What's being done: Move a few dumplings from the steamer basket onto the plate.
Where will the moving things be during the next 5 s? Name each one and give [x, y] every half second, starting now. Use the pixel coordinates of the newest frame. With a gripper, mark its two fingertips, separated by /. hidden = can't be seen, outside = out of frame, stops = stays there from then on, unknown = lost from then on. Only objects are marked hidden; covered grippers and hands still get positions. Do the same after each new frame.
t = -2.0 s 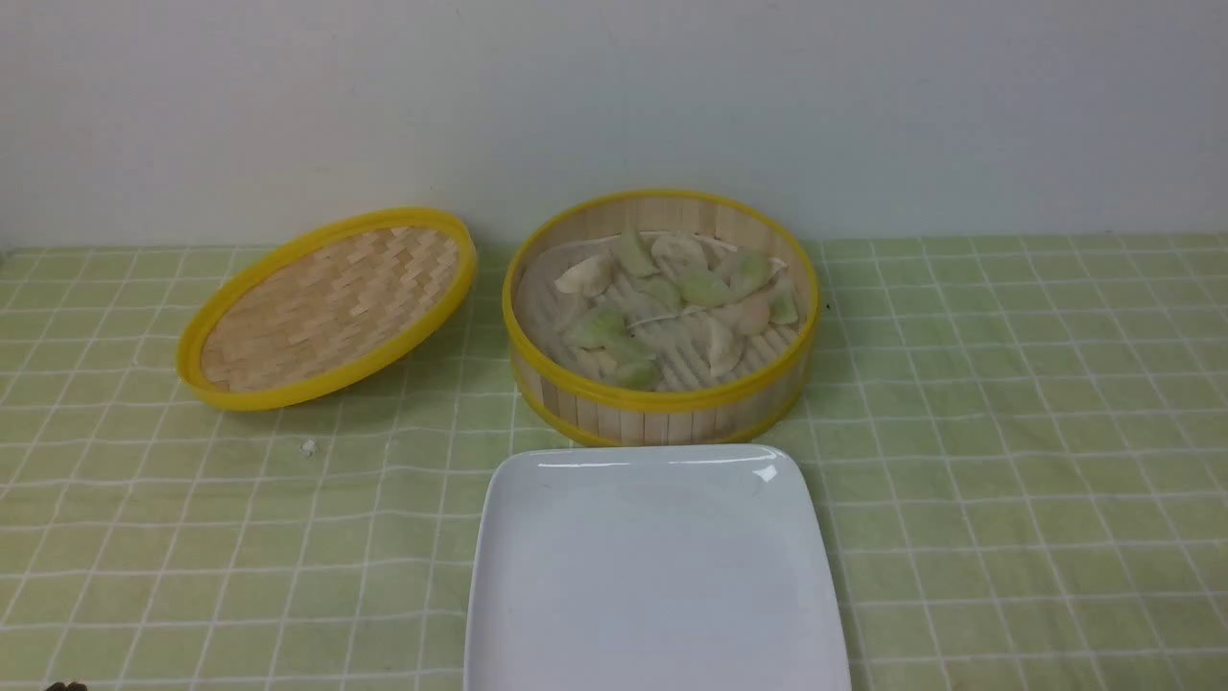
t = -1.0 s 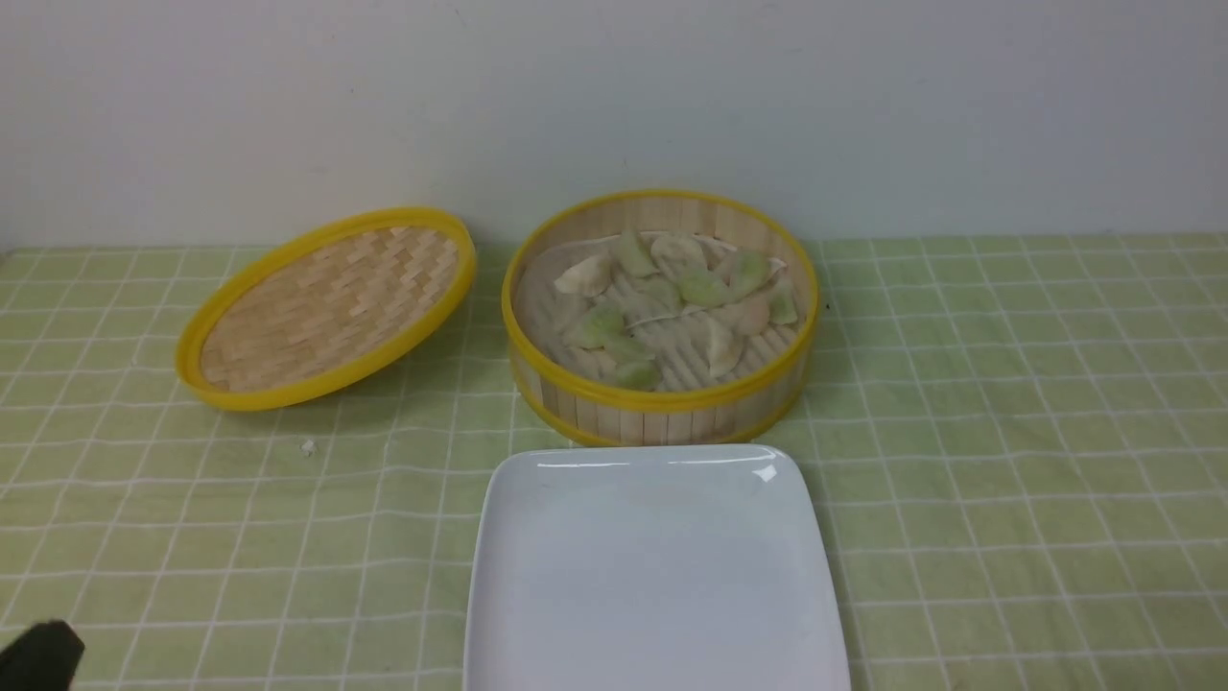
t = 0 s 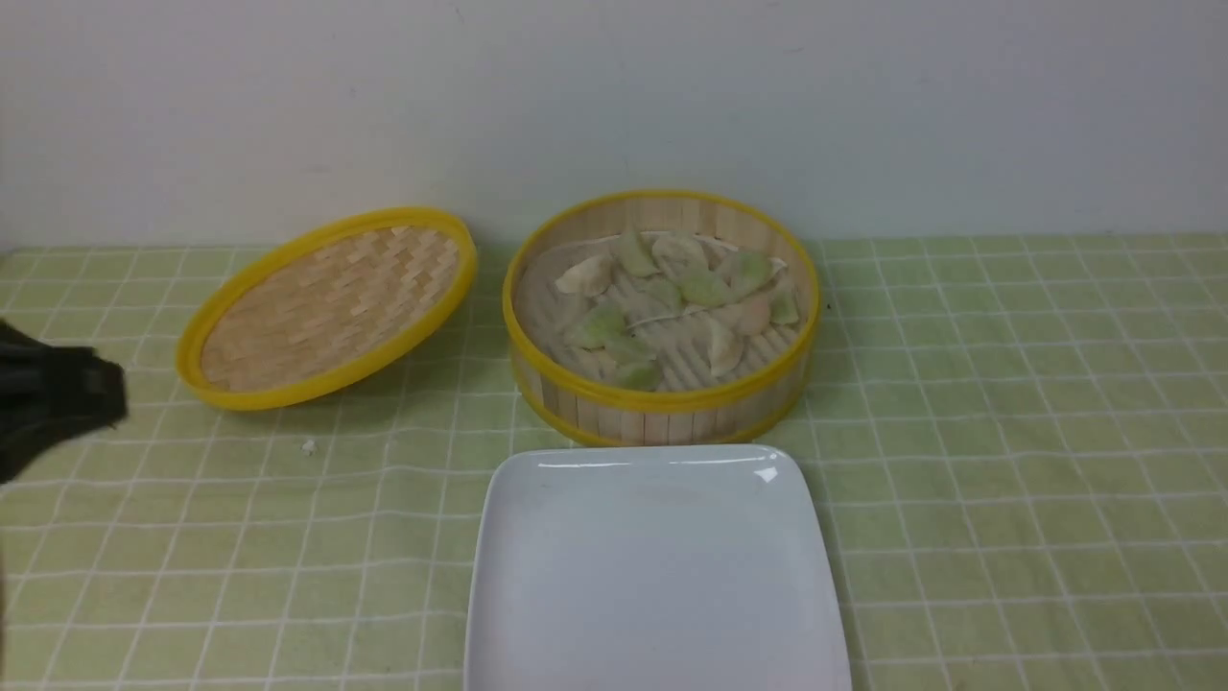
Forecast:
green dumpling: [599, 326] [599, 326] [599, 326] [599, 326] [599, 326] [599, 326] [545, 269] [606, 439] [620, 528] [614, 557] [608, 585]
robot's left gripper: [111, 393]/[111, 393] [439, 371]/[439, 371] [568, 268]/[580, 274] [566, 286]/[606, 316] [601, 310]/[617, 325] [588, 305]/[596, 311] [556, 246]/[567, 252] [634, 458]/[645, 464] [611, 516]/[641, 534] [591, 377]/[600, 382] [392, 420]/[392, 420]
robot's right gripper: outside outside outside [1226, 493]/[1226, 493] [1225, 488]/[1225, 488] [1224, 488]/[1224, 488] [1223, 488]/[1223, 488] [1211, 496]/[1211, 496] [1205, 482]/[1205, 482] [1064, 294]/[1064, 294] [794, 269]/[819, 263]

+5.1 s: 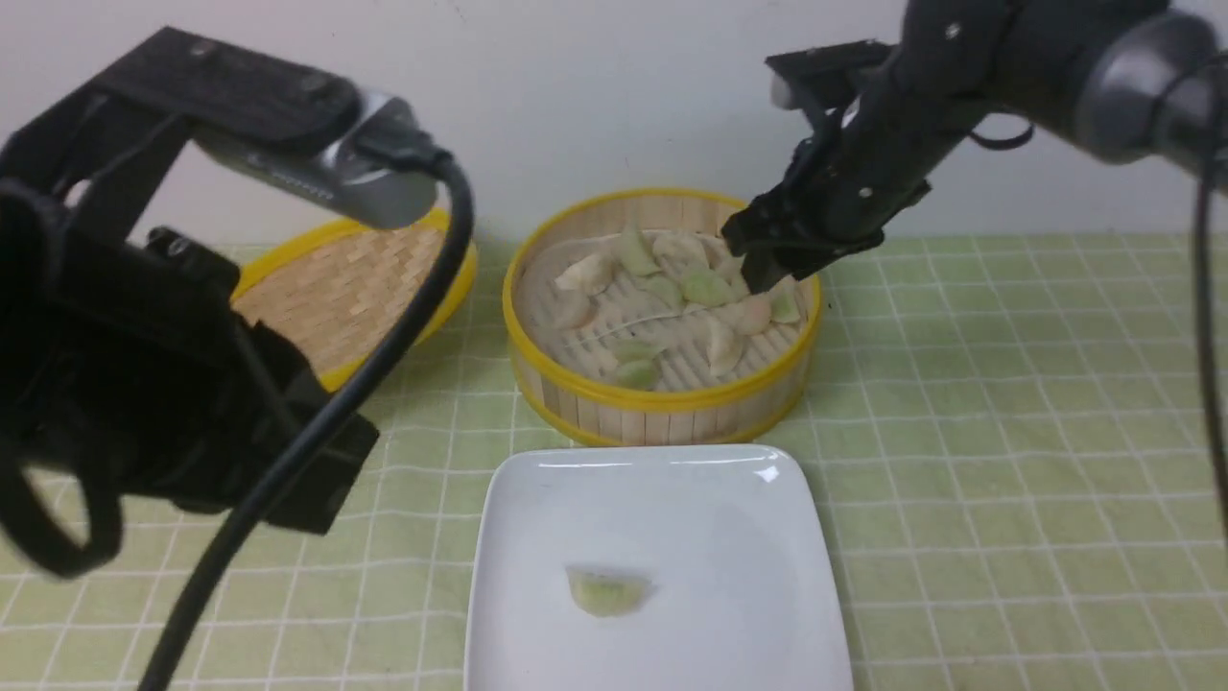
white dumpling: [721, 345] [725, 327] [719, 250] [694, 241] [686, 400] [678, 558] [675, 622] stops
green dumpling: [627, 351] [627, 351] [627, 351] [627, 351] [627, 351] [627, 351] [627, 351] [629, 349] [644, 331] [687, 339] [714, 516]
robot's left gripper: [358, 448]/[358, 448] [176, 460]/[176, 460] [145, 446]/[145, 446] [137, 440]/[137, 440] [144, 424]/[144, 424] [144, 424]/[144, 424] [141, 434]/[141, 434] [135, 445]/[135, 445] [136, 446]/[136, 446] [137, 443]/[137, 443] [160, 397]/[160, 397]
robot's right gripper: [752, 279]/[789, 268] [693, 338]/[741, 318] [698, 224]/[720, 216] [665, 255]/[690, 246] [670, 568]/[707, 548] [634, 325]/[705, 289] [616, 333]/[672, 306] [618, 356]/[661, 335] [634, 306]/[651, 298] [704, 387]/[725, 380] [676, 488]/[725, 473]

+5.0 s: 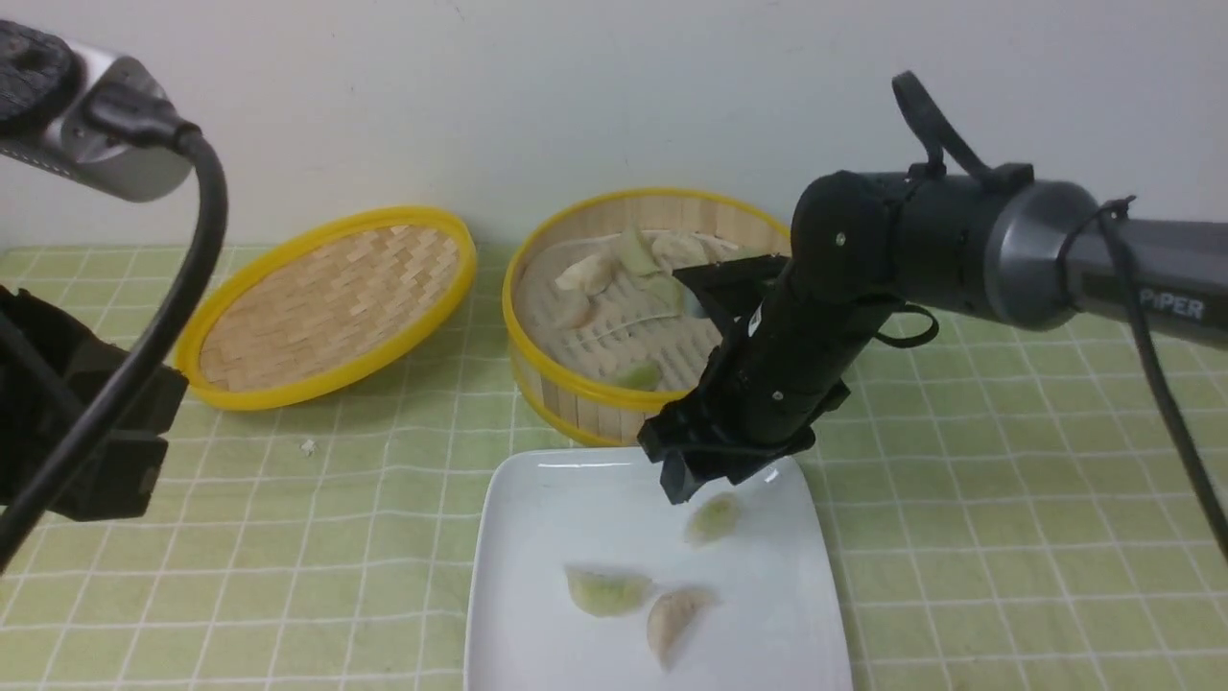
robot's left gripper: [160, 397]/[160, 397] [154, 412]/[154, 412] [185, 348]/[185, 348] [234, 278]/[234, 278] outside outside [50, 618]/[50, 618] outside stops
robot's right gripper: [676, 488]/[725, 473] [783, 289]/[800, 283] outside outside outside outside outside outside outside outside outside

